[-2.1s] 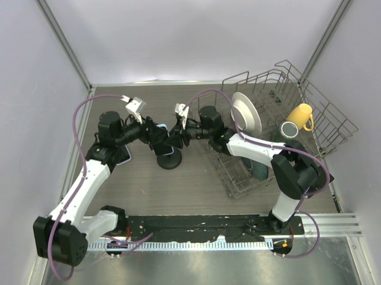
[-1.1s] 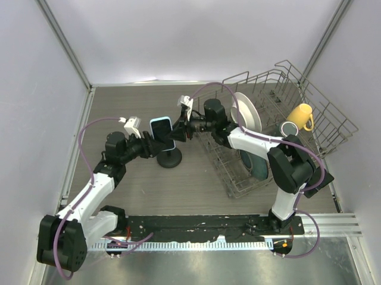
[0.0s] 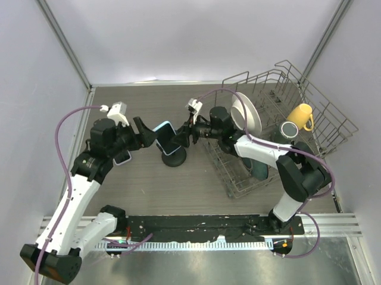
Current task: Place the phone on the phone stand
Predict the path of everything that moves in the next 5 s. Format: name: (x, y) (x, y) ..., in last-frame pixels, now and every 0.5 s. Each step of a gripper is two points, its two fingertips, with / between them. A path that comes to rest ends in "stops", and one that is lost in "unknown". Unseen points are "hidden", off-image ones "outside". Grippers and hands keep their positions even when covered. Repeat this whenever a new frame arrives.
phone in light blue case: (167, 138) (175, 138) (176, 138) (176, 138) (168, 136) (137, 133) (97, 131) hidden hidden hidden hidden
black round-base phone stand: (173, 151) (174, 150) (174, 150) (174, 150) (167, 151) (136, 150) (88, 155) (77, 179) (81, 192) (83, 196) (83, 197)
robot's left gripper: (142, 137)/(157, 134) (151, 142)/(170, 141) (162, 126)/(176, 129) (163, 128)/(175, 131) (171, 130)/(172, 131) (137, 120)/(139, 120) (79, 129)/(82, 128) (57, 154)/(58, 152) (66, 172)/(68, 169) (57, 186)/(68, 163) (50, 156)/(64, 134)
robot's right gripper: (172, 139)/(177, 131) (180, 131)/(188, 121) (187, 131)/(197, 121) (192, 130)/(202, 120) stops

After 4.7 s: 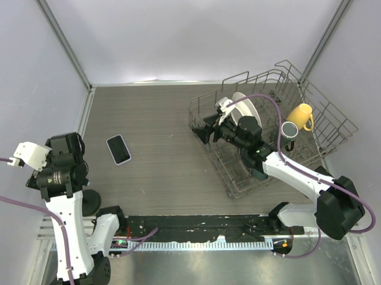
robot's left gripper: (52, 184)/(64, 158) (83, 126)/(101, 112) (144, 122)/(164, 121) (153, 135)/(169, 139) (154, 141)/(168, 150) (157, 146)/(170, 156) (162, 148)/(174, 158) stops
robot's right gripper: (193, 128)/(204, 119) (193, 128)/(204, 119) (201, 119)/(214, 112) (287, 122)/(304, 132) (327, 157)/(337, 173) (323, 160)/(336, 180) (326, 158)/(339, 178) (325, 159)/(334, 179) (337, 173)/(336, 193) (327, 171)/(324, 188) (328, 177)/(327, 181)

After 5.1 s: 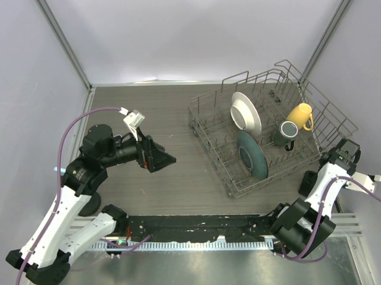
black folding phone stand: (314, 183) hidden hidden (301, 107) (184, 111) (172, 139) (163, 151) (168, 154) stops
robot's left gripper: (165, 149)/(176, 158) (165, 149)/(175, 159) (165, 150)/(176, 160) (159, 145)/(172, 155) (119, 143)/(137, 145) (124, 146)/(143, 146) (133, 155)/(151, 153) (140, 158)/(158, 155) (155, 159)/(169, 155) (160, 154)/(171, 150) (165, 150)/(167, 150)
robot's right gripper: (328, 179)/(328, 180) (341, 175)/(341, 177) (367, 155)/(367, 158) (326, 94)/(326, 95) (188, 105)/(189, 105) (181, 140)/(182, 141) (175, 142)/(176, 143) (159, 139)/(177, 142) (174, 138)/(189, 129) (181, 150)/(195, 140) (182, 151)/(196, 141)

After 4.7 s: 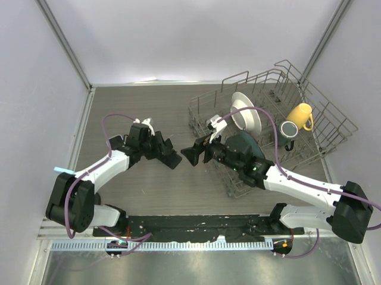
black folding phone stand: (168, 154) (171, 151) (172, 151) (171, 153) (171, 153) (171, 153) (171, 153) hidden (143, 184) (119, 197) (118, 198)
robot's left gripper: (162, 154)/(170, 151) (166, 151)/(168, 150) (170, 152)/(173, 151) (160, 157)/(170, 152) (126, 138)/(137, 133) (114, 140)/(126, 136) (116, 143)/(130, 141) (120, 143)/(134, 141) (104, 137)/(118, 136) (104, 139)/(118, 138) (107, 140)/(121, 139)
robot's right gripper: (182, 150)/(196, 140) (182, 151)/(196, 141) (180, 153)/(193, 145) (179, 152)/(193, 146) (158, 140)/(177, 138) (164, 151)/(175, 150) (167, 151)/(175, 148) (168, 151)/(171, 150) (136, 186)/(138, 181) (117, 197)/(117, 192) (118, 198)/(117, 193)

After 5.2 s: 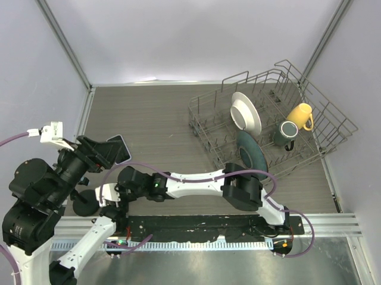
phone in lavender case: (118, 150) (118, 150) (118, 150) (118, 150) (118, 150) (118, 150) (118, 150) (124, 148) (132, 157) (132, 163) (135, 163)
robot's left gripper: (109, 141)/(123, 139) (100, 141)/(122, 133) (107, 134)/(129, 123) (114, 151)/(132, 143) (107, 158)/(124, 148) (111, 158)/(128, 148) (115, 154)/(126, 149) (117, 150)/(129, 142) (127, 162)/(140, 154) (126, 168)/(141, 160) (130, 169)/(145, 163)
robot's right gripper: (117, 196)/(116, 191) (118, 198)/(116, 179) (147, 157)/(154, 137) (162, 146)/(170, 132) (164, 145)/(172, 131) (164, 145)/(171, 131) (163, 142)/(171, 130) (152, 164)/(157, 147) (148, 179)/(146, 167) (145, 177)/(143, 168) (140, 172)/(139, 169)

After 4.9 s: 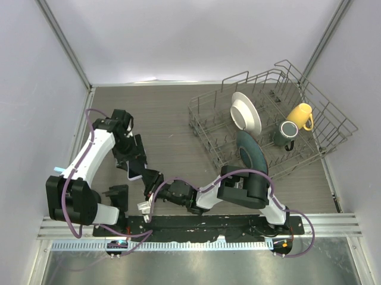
phone in lavender case: (135, 163) (133, 163) (137, 162) (145, 163) hidden hidden hidden (105, 186) (109, 186) (110, 191) (110, 191)
robot's left gripper: (130, 169)/(145, 163) (127, 167)/(142, 162) (127, 161)/(144, 155) (125, 153)/(144, 145) (67, 138)/(89, 125) (65, 142)/(87, 128) (73, 143)/(95, 130) (77, 143)/(99, 131) (78, 142)/(100, 131) stops
robot's right gripper: (140, 172)/(139, 169) (136, 171)/(136, 169) (137, 166)/(137, 163) (144, 167)/(145, 164) (140, 146)/(142, 144) (109, 181)/(109, 178) (104, 183)/(105, 180) (106, 189)/(106, 185) (107, 188)/(108, 185) (107, 193)/(108, 180) (102, 198)/(105, 176)

